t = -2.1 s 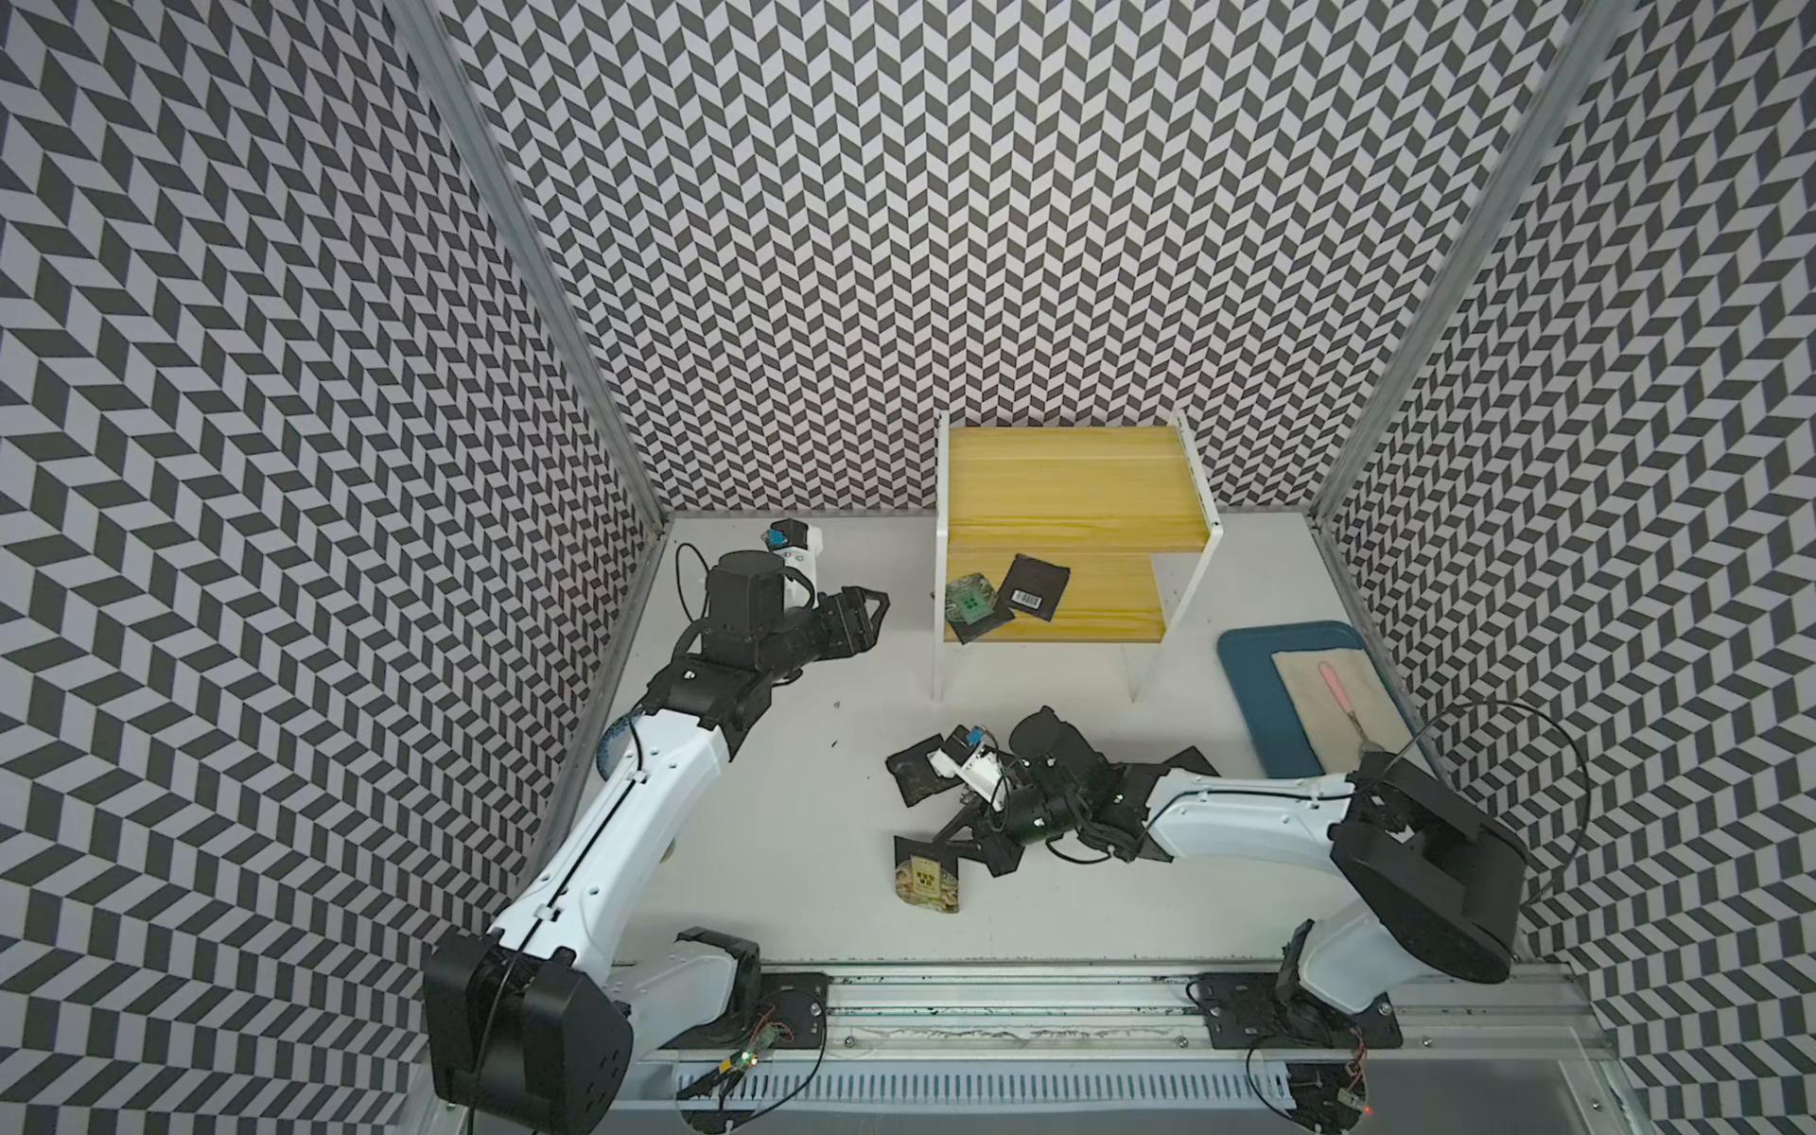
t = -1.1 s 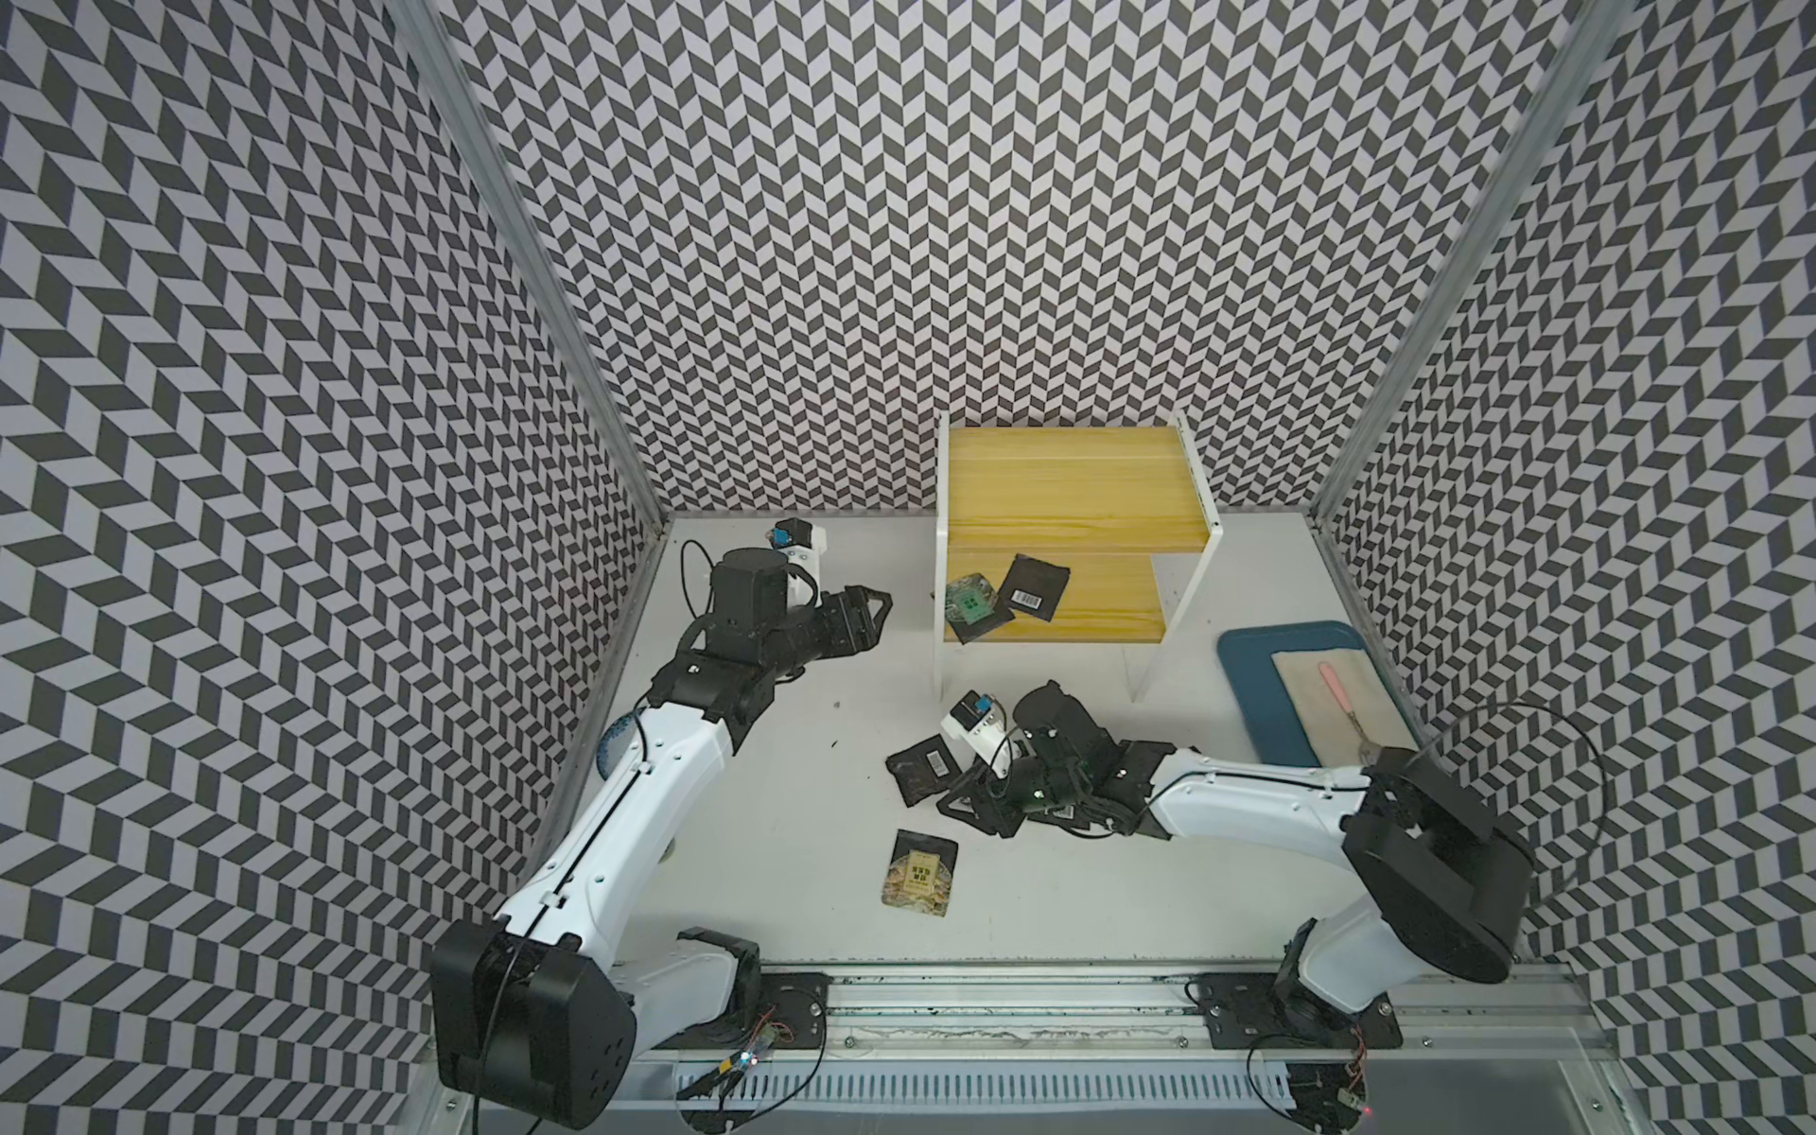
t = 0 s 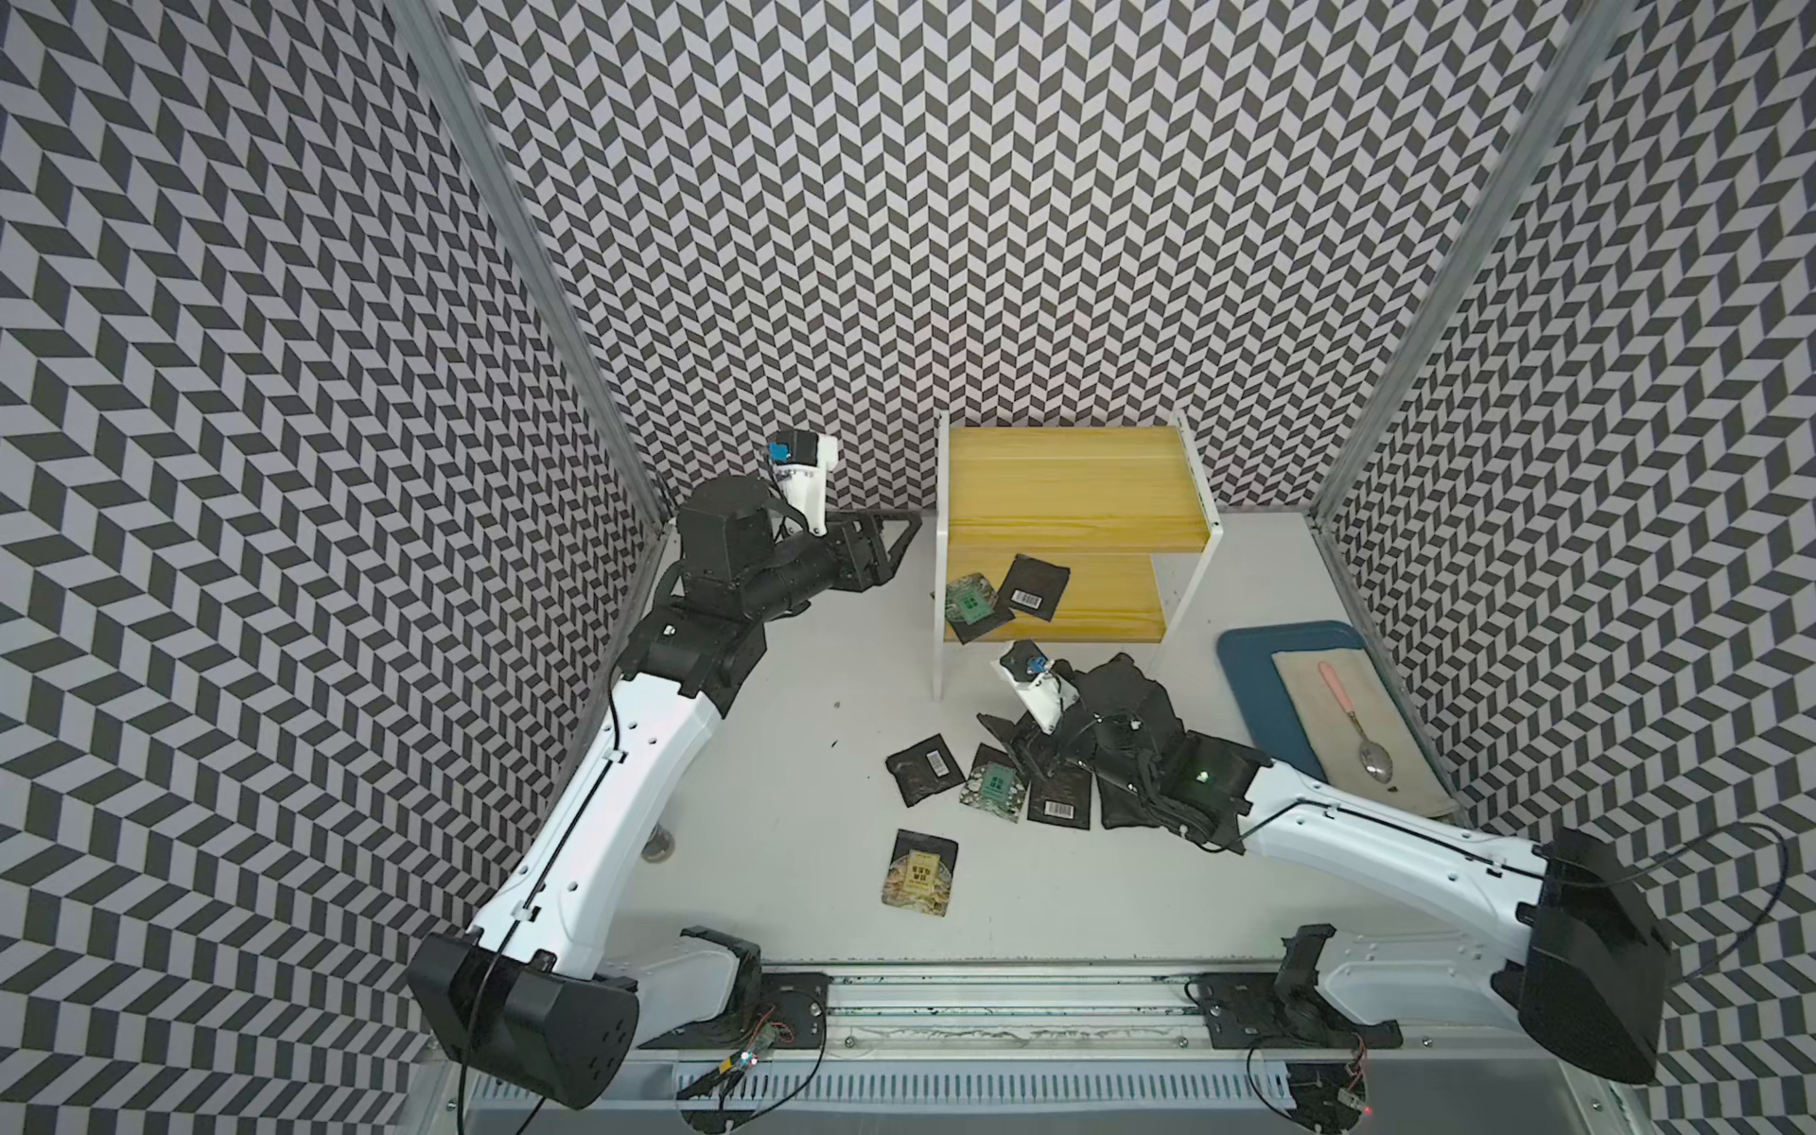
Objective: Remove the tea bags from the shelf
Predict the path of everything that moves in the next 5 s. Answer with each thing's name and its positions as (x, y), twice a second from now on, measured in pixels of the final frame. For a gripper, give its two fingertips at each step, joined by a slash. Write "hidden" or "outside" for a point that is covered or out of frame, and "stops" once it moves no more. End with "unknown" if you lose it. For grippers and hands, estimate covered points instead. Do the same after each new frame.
black tea bag with green label: (976, 604) (976, 604) (976, 604) (976, 604) (976, 604) (976, 609) (978, 615) (987, 624) (999, 630) (1013, 664) (1010, 748)
robot's left gripper: (879, 519)/(920, 519) (893, 526)/(934, 526) (902, 528)/(942, 527) (902, 519)/(942, 518) (897, 517)/(937, 516) (893, 516)/(934, 514) (893, 519)/(933, 517) (892, 523)/(931, 521) (887, 529)/(927, 527) (883, 543)/(923, 541) (883, 562)/(923, 559)
robot's right gripper: (981, 716)/(1017, 673) (978, 699)/(1007, 651) (972, 676)/(997, 630) (956, 662)/(977, 616) (955, 652)/(973, 610) (961, 643)/(973, 619) (971, 636)/(973, 632) (984, 645)/(985, 643) (1007, 640)/(1008, 638) (1022, 670)/(1024, 668) (1023, 751)/(1024, 749)

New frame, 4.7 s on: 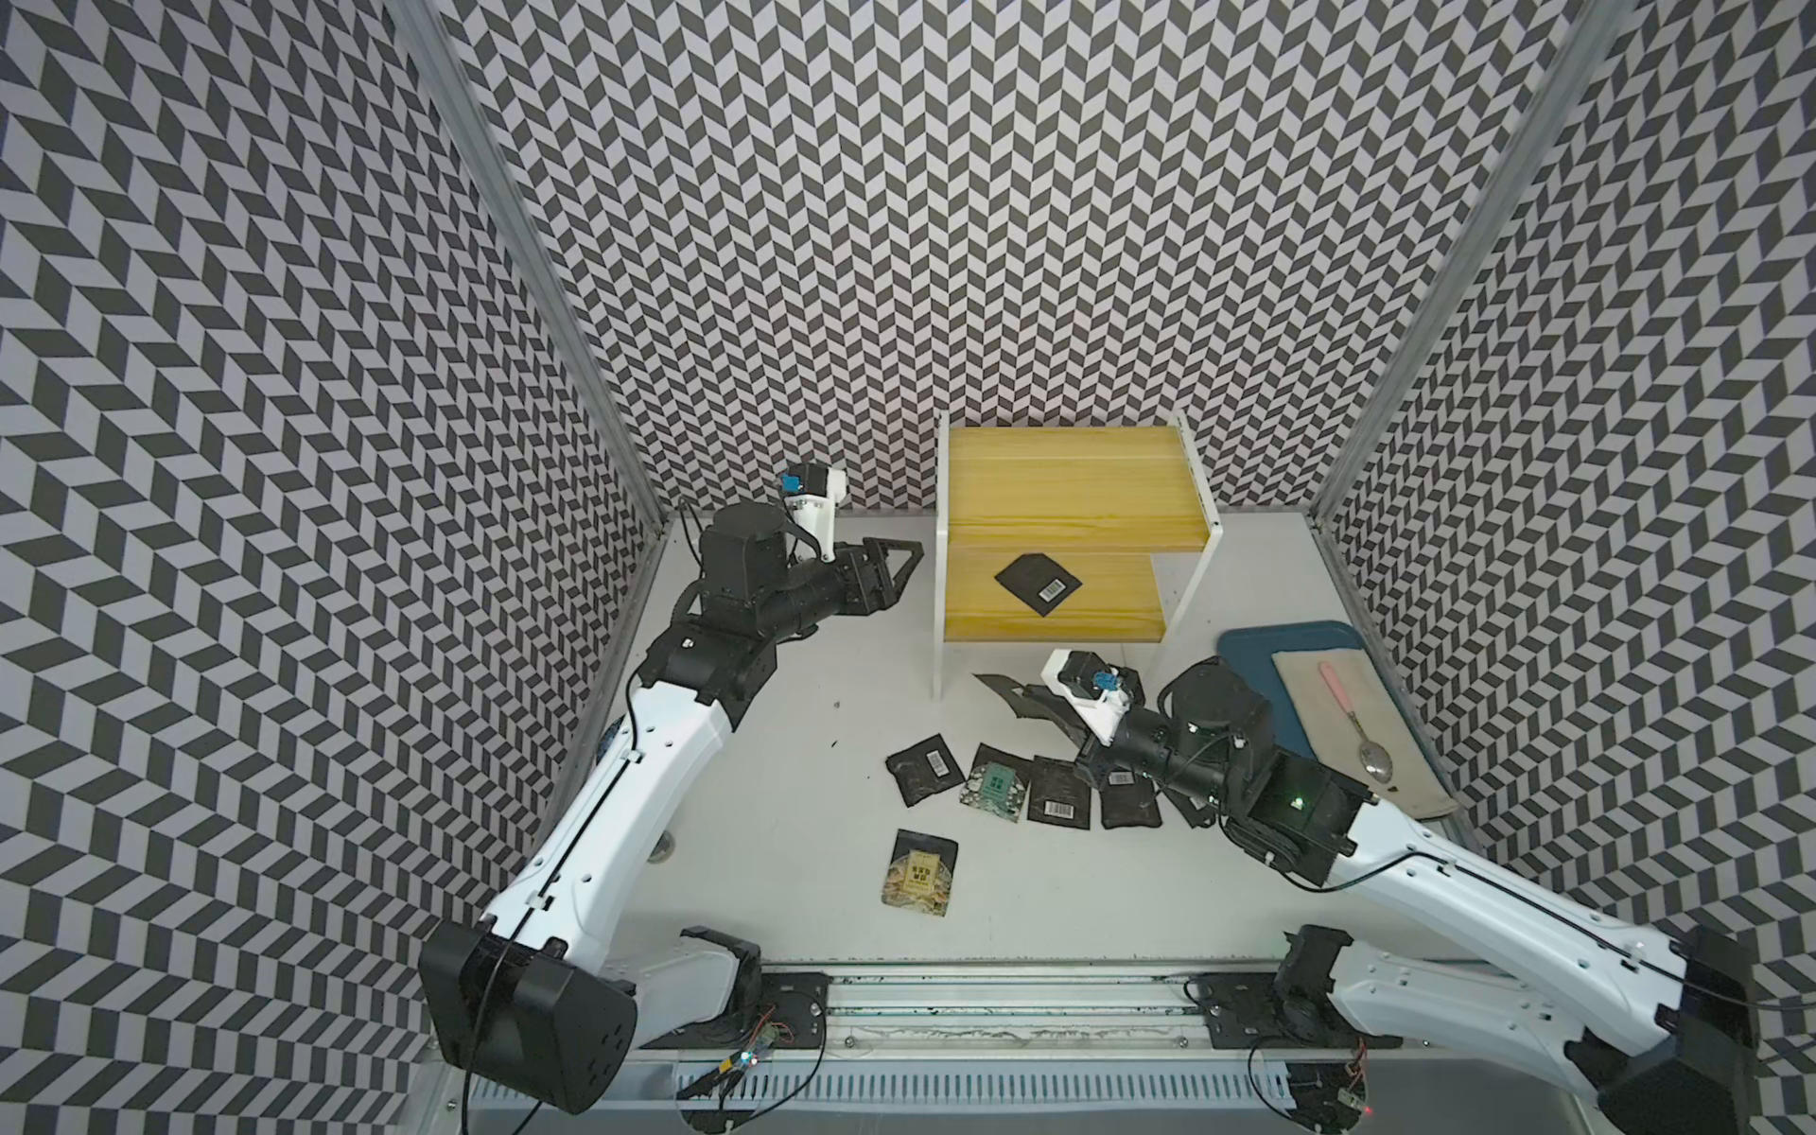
black tea bag with green label: (1013, 695) (1008, 783) (1001, 834) (999, 861) stops
robot's left gripper: (883, 552)/(922, 550) (884, 564)/(923, 562) (883, 570)/(922, 567) (883, 570)/(922, 567) (882, 569)/(921, 567) (882, 569)/(921, 567) (886, 556)/(925, 555) (912, 532)/(952, 531) stops
robot's right gripper: (1024, 696)/(1025, 694) (1016, 785)/(1017, 783) (998, 824)/(999, 823) (1000, 843)/(1000, 842) (992, 823)/(1000, 812) (996, 787)/(1006, 770) (1006, 756)/(1020, 737) (1024, 713)/(1052, 681) (1033, 689)/(1074, 643) (1022, 696)/(1061, 639) (1011, 667)/(1052, 603)

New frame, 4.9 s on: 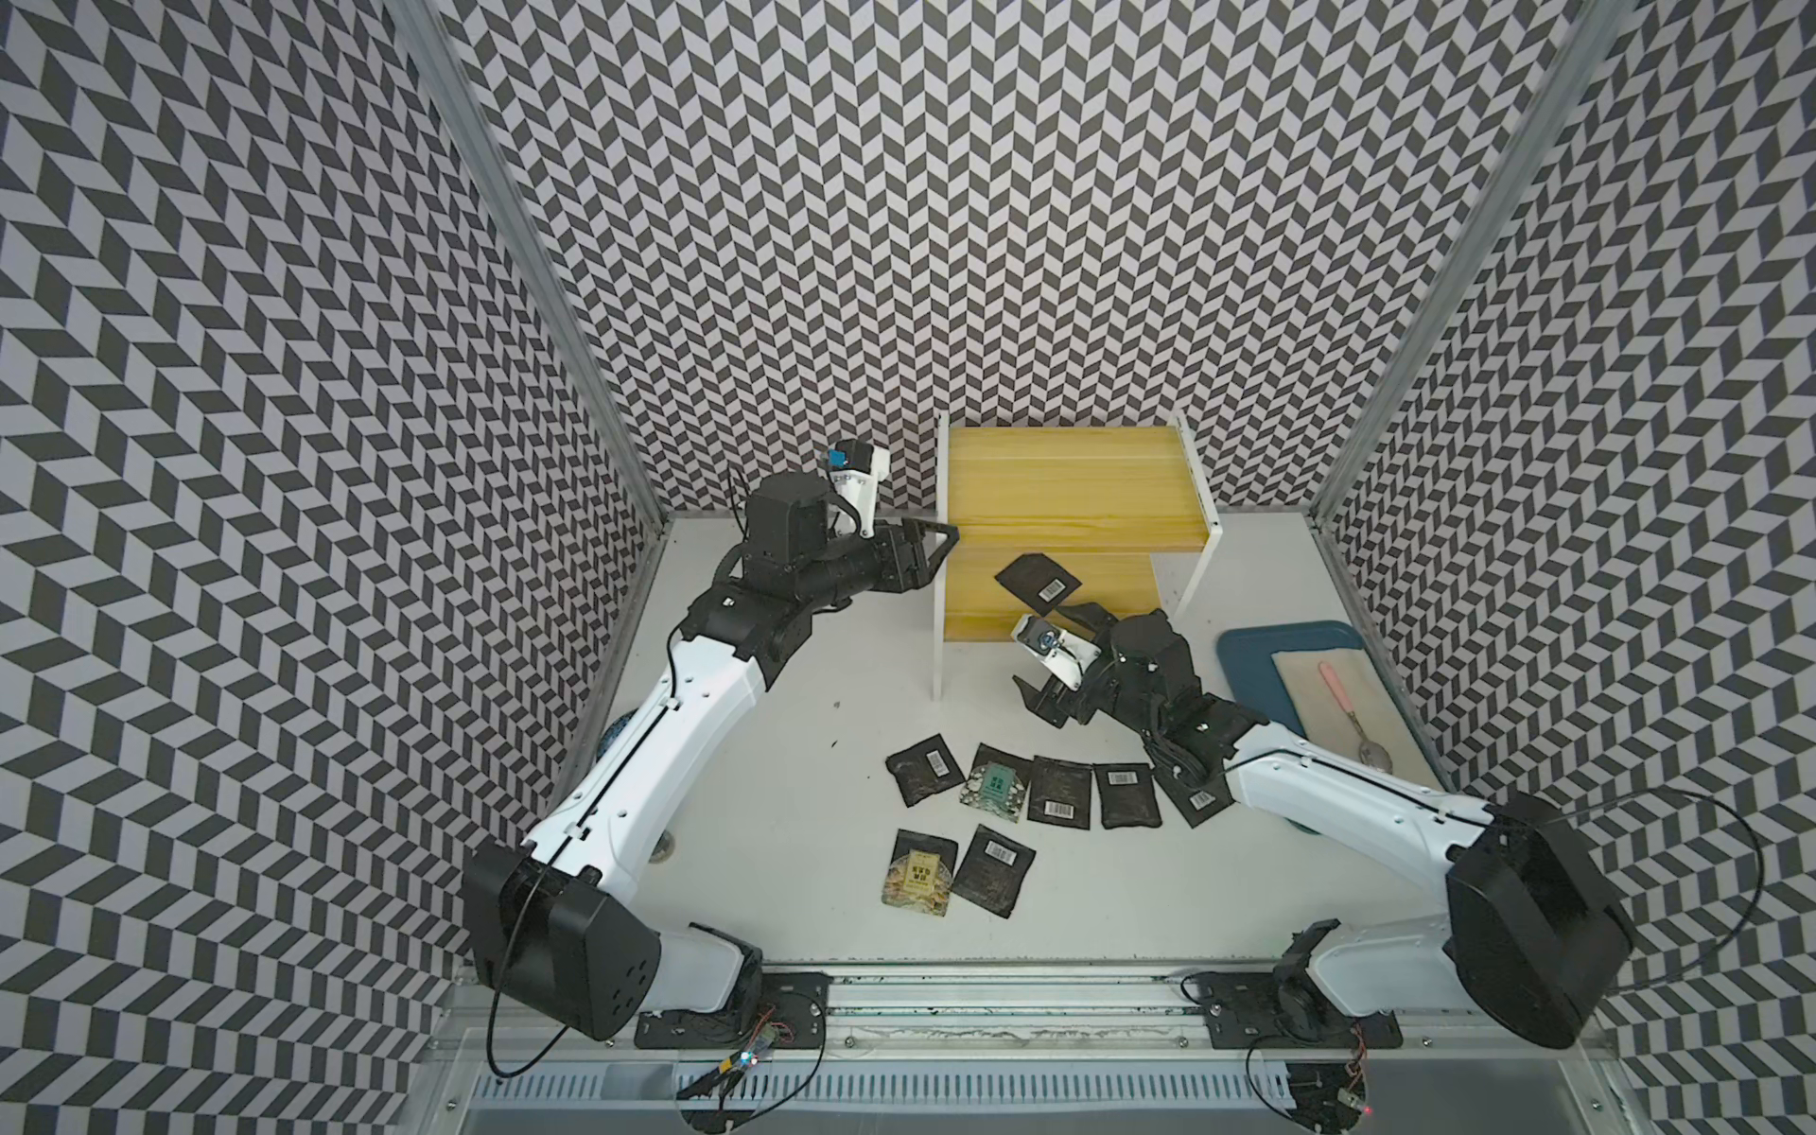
black tea bag with green label: (1039, 582) (1039, 582) (1039, 582) (1039, 592) (1049, 605) (1058, 607) (1056, 607) (1054, 609) (1048, 613) (1050, 623) (1058, 649)
robot's right gripper: (1015, 677)/(1057, 612) (1007, 660)/(1045, 596) (1002, 662)/(1035, 599) (1001, 672)/(1034, 611) (1017, 680)/(1051, 625) (1024, 662)/(1066, 601) (1029, 667)/(1065, 612) (1037, 653)/(1055, 626) (1037, 644)/(1043, 636) (1045, 634)/(1046, 633) (1075, 645)/(1076, 643)

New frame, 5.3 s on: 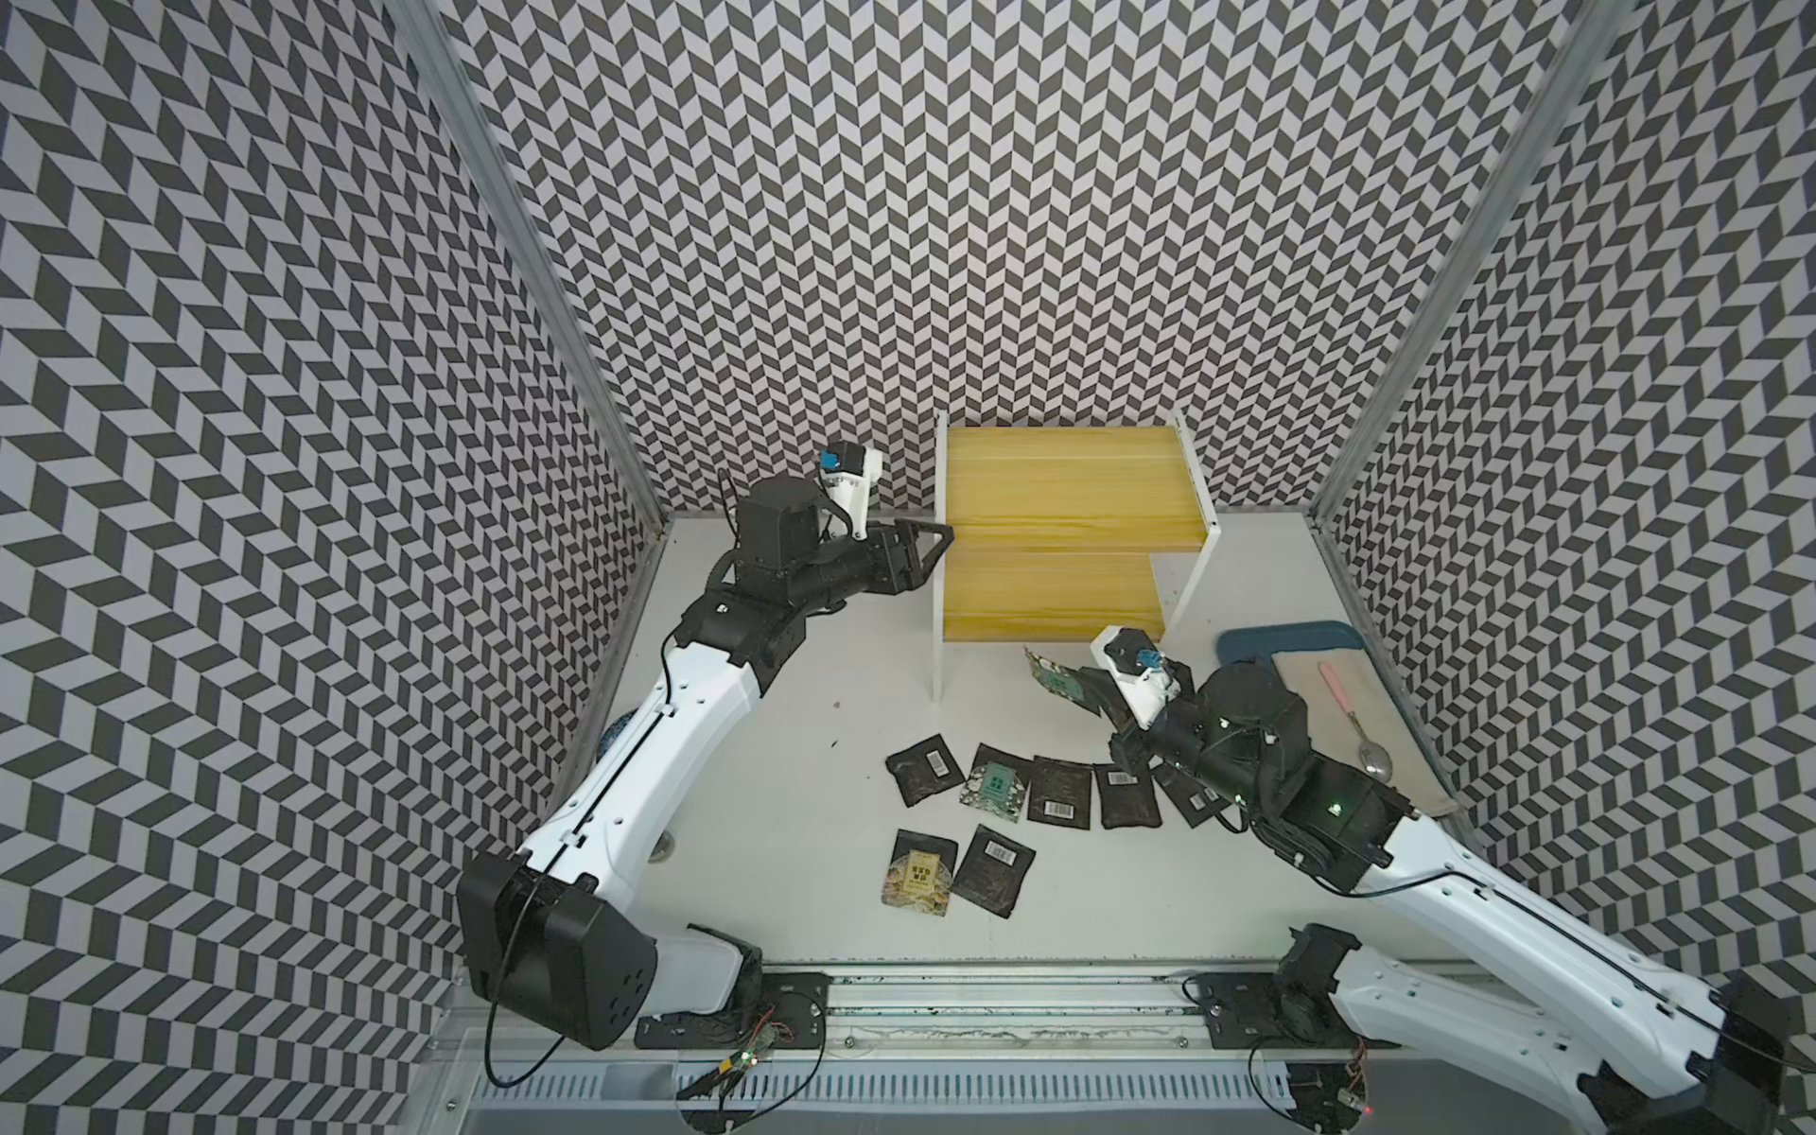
black tea bag with green label: (1064, 681) (1058, 758) (1061, 826) (1070, 860) stops
robot's left gripper: (910, 532)/(948, 532) (910, 533)/(948, 532) (910, 533)/(948, 532) (911, 533)/(948, 532) (911, 533)/(948, 532) (911, 533)/(948, 533) (911, 533)/(948, 533) (898, 531)/(942, 530) (861, 519)/(923, 515) (789, 500)/(862, 488) (744, 500)/(816, 480)
robot's right gripper: (1078, 678)/(1079, 676) (1077, 745)/(1078, 744) (1076, 801)/(1077, 801) (1090, 834)/(1091, 834) (1094, 839)/(1100, 839) (1091, 836)/(1105, 836) (1084, 806)/(1114, 805) (1083, 747)/(1118, 744) (1076, 686)/(1114, 677) (1135, 591)/(1201, 580) (1291, 497)/(1368, 518)

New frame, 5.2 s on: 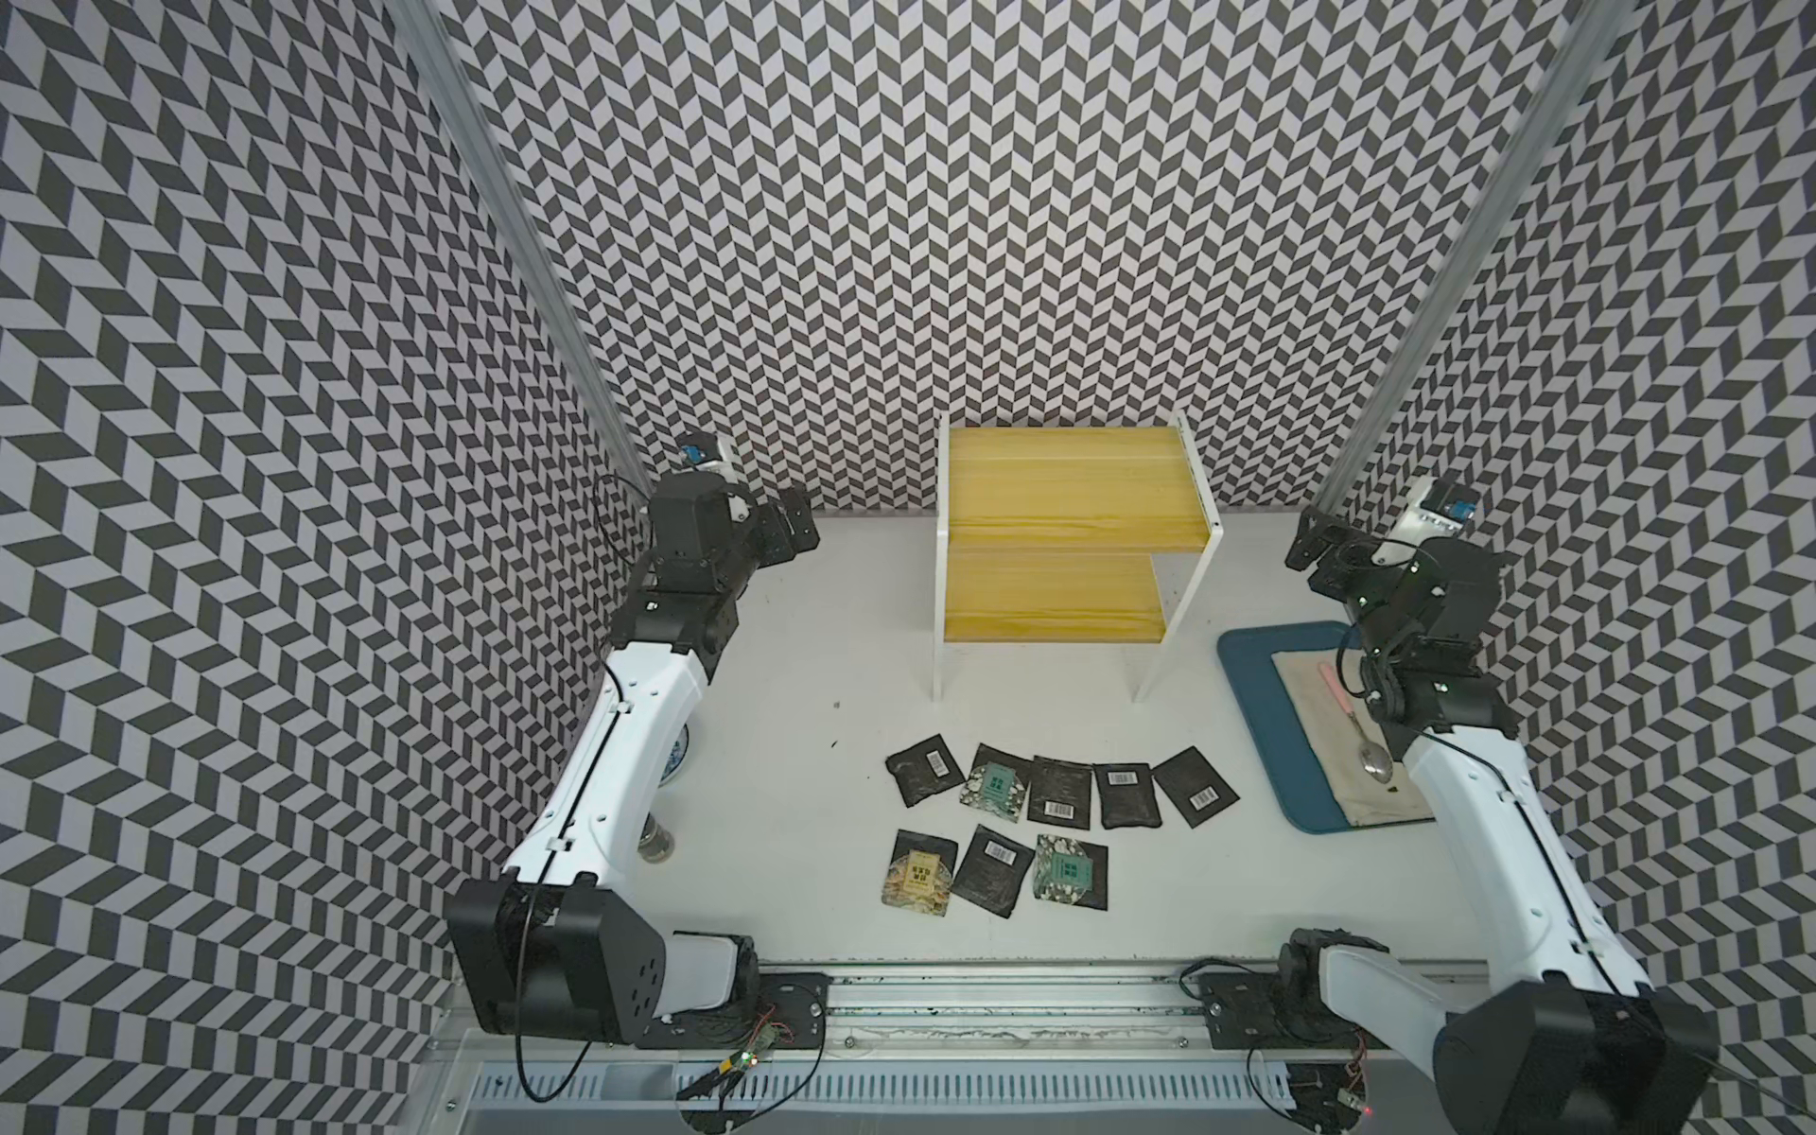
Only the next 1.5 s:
robot's left gripper: (731, 515)/(803, 495) (707, 611)/(777, 598) (717, 654)/(785, 643) (730, 658)/(800, 653)
robot's right gripper: (1307, 509)/(1383, 538) (1286, 589)/(1361, 620) (1239, 639)/(1313, 659) (1211, 651)/(1286, 662)

